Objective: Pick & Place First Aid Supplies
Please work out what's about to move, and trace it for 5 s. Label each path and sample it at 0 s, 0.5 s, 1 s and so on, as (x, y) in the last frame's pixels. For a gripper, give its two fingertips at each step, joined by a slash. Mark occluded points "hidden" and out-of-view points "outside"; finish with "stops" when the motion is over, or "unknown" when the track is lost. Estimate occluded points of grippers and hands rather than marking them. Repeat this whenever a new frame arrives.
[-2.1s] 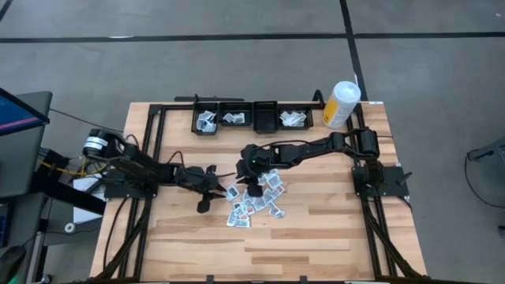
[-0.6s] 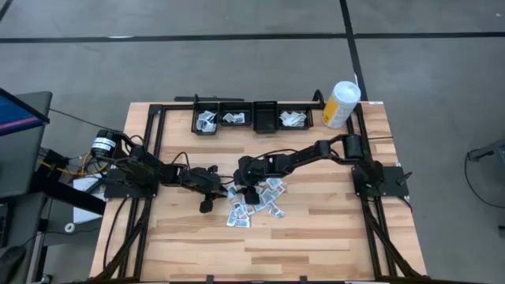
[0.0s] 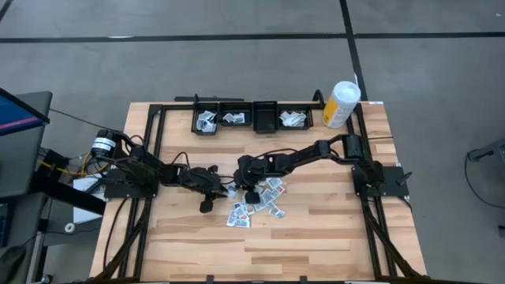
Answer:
small white first aid packet: (231, 191) (231, 181) (231, 171) (225, 135) (232, 110) (236, 105) (240, 112) (241, 118) stops
robot's left gripper: (228, 192)/(227, 197) (228, 192)/(227, 197) (224, 189)/(223, 194) (225, 183)/(224, 188) (227, 178)/(227, 184) stops
robot's right gripper: (236, 189)/(236, 189) (238, 177)/(238, 177) (239, 170)/(239, 170) (232, 132)/(232, 132) (238, 111)/(238, 111) (244, 105)/(244, 105) (243, 106)/(245, 104) (242, 116)/(243, 113) (243, 127)/(243, 122) (257, 145)/(257, 140) (251, 172)/(250, 167)

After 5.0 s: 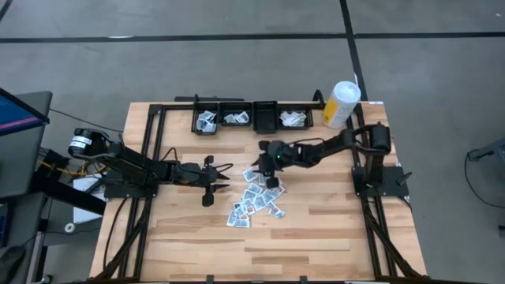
small white first aid packet: (250, 174) (250, 174) (250, 174) (249, 175) (249, 175) (244, 171) (239, 172) stops
robot's left gripper: (230, 179)/(229, 185) (230, 179)/(230, 185) (230, 179)/(230, 185) (230, 179)/(230, 185) (230, 179)/(230, 185) (230, 179)/(230, 185) (230, 179)/(230, 185) (230, 176)/(230, 181) (235, 171)/(235, 177) (236, 175)/(235, 181) (236, 175)/(235, 181)
robot's right gripper: (252, 171)/(251, 166) (251, 177)/(250, 172) (254, 179)/(252, 174) (253, 181)/(252, 178) (251, 179)/(251, 178) (244, 172)/(244, 172) stops

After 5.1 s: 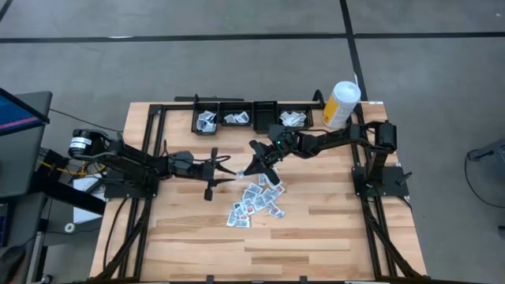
small white first aid packet: (241, 174) (240, 174) (240, 174) (239, 169) (238, 161) hidden hidden (237, 114) stops
robot's left gripper: (236, 174)/(236, 179) (236, 172)/(236, 172) (236, 172)/(236, 172) (236, 171)/(236, 171) (230, 141)/(230, 142) (219, 113)/(219, 113) (232, 112)/(232, 112) (229, 107)/(230, 109) (236, 131)/(237, 134) (236, 177)/(236, 181) (233, 178)/(233, 181)
robot's right gripper: (244, 174)/(244, 174) (244, 175)/(244, 175) (242, 179)/(241, 176) (243, 179)/(241, 169) (245, 176)/(243, 165) (245, 176)/(243, 165) (245, 178)/(243, 166) (245, 178)/(243, 166) (247, 179)/(245, 168) (247, 188)/(244, 177) (251, 188)/(248, 176)

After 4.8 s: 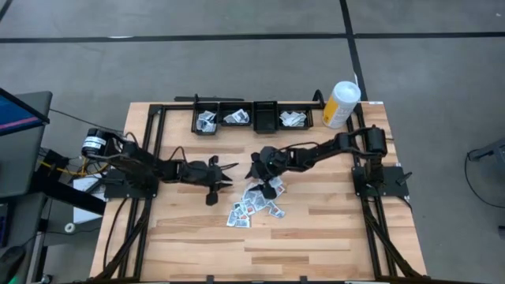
small white first aid packet: (255, 189) (255, 189) (253, 187) (252, 184) (250, 181) (251, 183) (253, 185) (263, 191) (278, 198) (270, 191) (257, 181)
robot's right gripper: (249, 190)/(245, 179) (254, 190)/(251, 179) (254, 190)/(251, 182) (253, 184)/(252, 181) (251, 177)/(251, 175) (248, 174)/(248, 174) (251, 184)/(251, 184) (271, 190)/(271, 190) (282, 199)/(282, 199) (250, 166)/(250, 166) (244, 167)/(244, 167)

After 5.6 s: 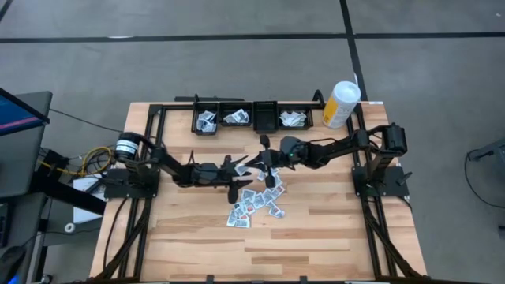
small white first aid packet: (241, 169) (240, 167) (240, 166) (241, 168) (240, 168) (240, 169) (239, 160) (236, 137) (235, 118) (236, 112) (237, 113)
robot's left gripper: (251, 174)/(253, 181) (250, 161)/(253, 167) (247, 160)/(249, 166) (248, 167)/(248, 167) (249, 172)/(249, 173) (249, 169)/(249, 170) (248, 167)/(248, 168) (239, 138)/(239, 139) (237, 112)/(238, 113) (238, 111)/(239, 112) (236, 108)/(238, 110)
robot's right gripper: (245, 165)/(245, 165) (245, 166)/(245, 166) (246, 166)/(246, 166) (246, 171)/(246, 169) (246, 175)/(245, 168) (247, 176)/(245, 168) (246, 184)/(244, 176) (249, 183)/(247, 176) (251, 176)/(250, 170) stops

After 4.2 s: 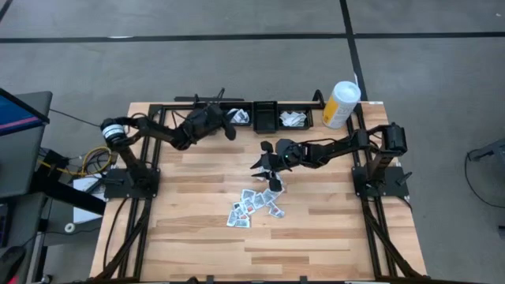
small white first aid packet: (267, 196) (267, 196) (267, 196) (267, 196) (267, 196) (267, 196) (267, 196) (267, 196) (265, 200) (259, 188) (254, 177)
robot's left gripper: (236, 111)/(237, 111) (237, 109)/(238, 109) (237, 111)/(240, 113) (238, 112)/(242, 116) (237, 115)/(242, 121) (240, 134)/(242, 141) (231, 176)/(230, 184) (233, 180)/(232, 189) stops
robot's right gripper: (252, 175)/(250, 169) (252, 176)/(251, 169) (252, 176)/(251, 170) (252, 176)/(251, 170) (255, 177)/(253, 171) (256, 183)/(254, 177) (261, 198)/(258, 192) (265, 196)/(264, 190) (264, 201)/(262, 196) (265, 193)/(265, 192) (255, 185)/(255, 184)

